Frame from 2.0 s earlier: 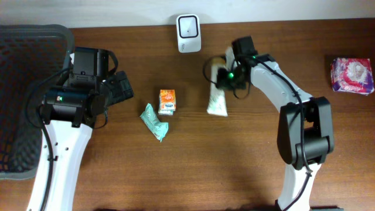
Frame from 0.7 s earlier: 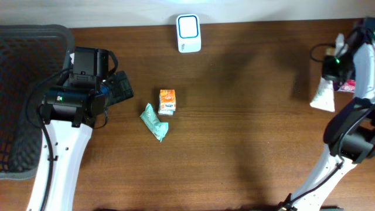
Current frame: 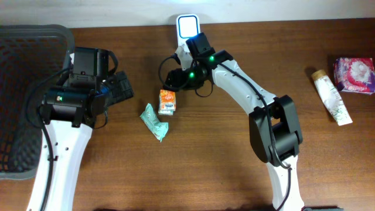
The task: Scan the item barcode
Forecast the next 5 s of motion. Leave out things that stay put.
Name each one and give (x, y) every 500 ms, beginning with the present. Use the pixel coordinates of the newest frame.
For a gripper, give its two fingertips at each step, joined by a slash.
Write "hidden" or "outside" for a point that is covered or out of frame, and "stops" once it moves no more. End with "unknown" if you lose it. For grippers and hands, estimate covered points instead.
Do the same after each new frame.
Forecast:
orange tissue pack: (168, 100) (168, 100) (166, 103) (189, 85) (188, 83) (221, 91) hidden hidden (229, 26) hidden (346, 93)
robot's right gripper: (164, 88)/(177, 86) (171, 100)/(183, 100) (170, 104)/(170, 104) (192, 87)/(192, 87) (191, 83)/(191, 83) (223, 90)/(223, 90) (222, 89)/(222, 89) (194, 12)/(194, 12) (212, 16)/(213, 16) (327, 59)/(327, 59) (345, 90)/(369, 94)

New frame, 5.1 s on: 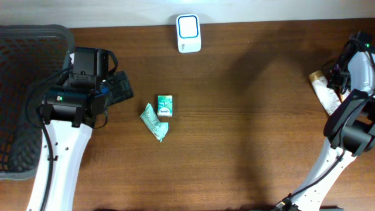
teal tissue pack: (165, 106) (165, 106) (165, 106) (182, 88) (204, 84) (212, 101) hidden hidden hidden (189, 105) (208, 111)
robot's right gripper: (339, 88)/(367, 93) (235, 53)/(256, 56) (166, 102)/(175, 103) (171, 104)/(171, 104) (207, 86)/(207, 86) (202, 89)/(217, 89) (212, 100)/(213, 100) (203, 97)/(215, 95) (210, 101)/(210, 101) (189, 102)/(189, 102) (209, 100)/(222, 101)

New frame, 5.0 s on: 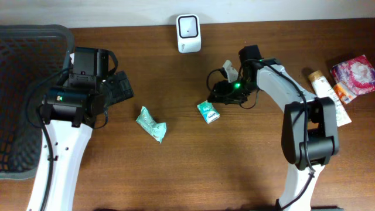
teal tissue pack: (208, 111) (203, 93) (199, 75) (195, 61) hidden hidden hidden hidden (362, 109) stops
robot's right gripper: (209, 100)/(222, 101) (207, 112)/(214, 112) (199, 69)/(199, 69) (182, 61)/(182, 61) (207, 9)/(207, 9) (209, 12)/(209, 12) outside (361, 91)/outside (208, 71)/(226, 70) (143, 126)/(157, 116) (172, 89)/(172, 89)

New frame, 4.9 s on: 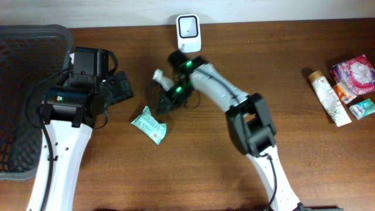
mint green wipes pouch: (149, 125) (146, 131) (148, 118) (183, 58) (204, 52) hidden hidden hidden hidden hidden hidden
robot's right gripper: (156, 113)/(156, 113) (138, 132)/(151, 123) (145, 134)/(145, 134) (199, 44)/(199, 44) (193, 55)/(193, 55) (190, 10)/(190, 10) (220, 14)/(220, 13) (370, 78)/(372, 78) (361, 50)/outside (305, 131)/(349, 135) (285, 143)/(323, 143)

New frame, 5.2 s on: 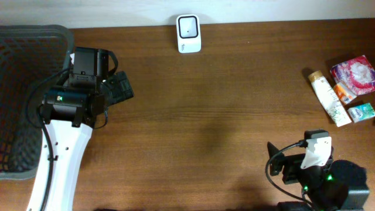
robot's left gripper: (90, 97)/(123, 84) (90, 97)/(123, 84) (90, 97)/(123, 84) (90, 97)/(123, 84) (90, 97)/(123, 84) (90, 97)/(123, 84) (96, 101)/(129, 89) (119, 125)/(151, 136) (104, 132)/(135, 134) (94, 135)/(125, 132) (93, 135)/(125, 132)
robot's right gripper: (269, 144)/(302, 138) (254, 134)/(284, 123) (253, 132)/(282, 123) (254, 132)/(283, 123) (260, 129)/(291, 124) stops

